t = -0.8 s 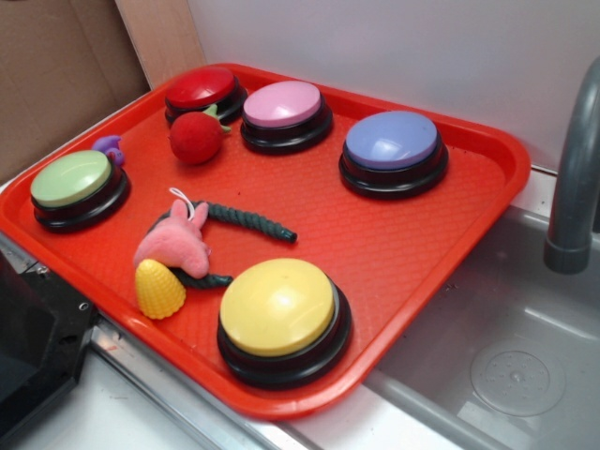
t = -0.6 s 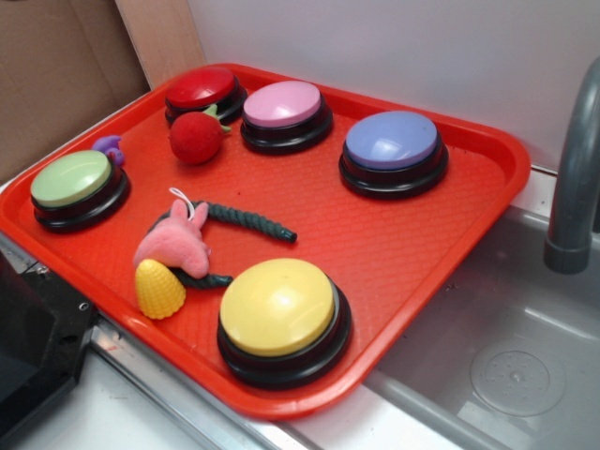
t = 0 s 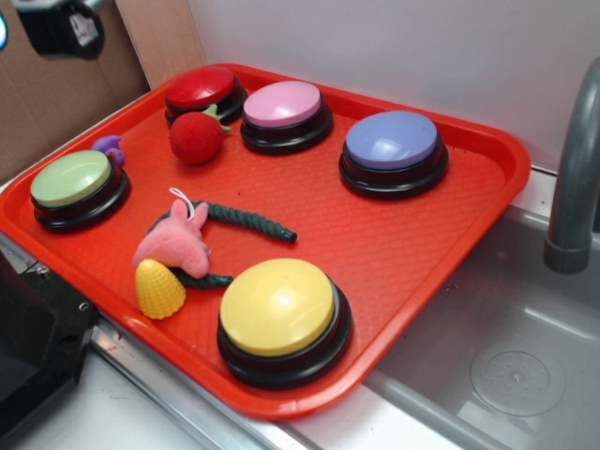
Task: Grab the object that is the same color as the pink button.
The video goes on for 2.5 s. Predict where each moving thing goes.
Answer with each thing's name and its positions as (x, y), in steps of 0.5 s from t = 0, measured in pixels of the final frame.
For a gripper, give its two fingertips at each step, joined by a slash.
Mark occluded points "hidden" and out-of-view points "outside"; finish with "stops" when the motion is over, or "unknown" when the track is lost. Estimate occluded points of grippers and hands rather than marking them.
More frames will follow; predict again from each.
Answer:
pink plush bunny: (174, 243) (174, 243) (174, 243) (174, 243) (168, 227) (152, 185)
robot's right gripper: (4, 60)/(80, 64) (57, 169)/(145, 159) (103, 229)/(188, 218) (138, 251)/(219, 245) (161, 270)/(230, 265) (145, 225)/(198, 221)

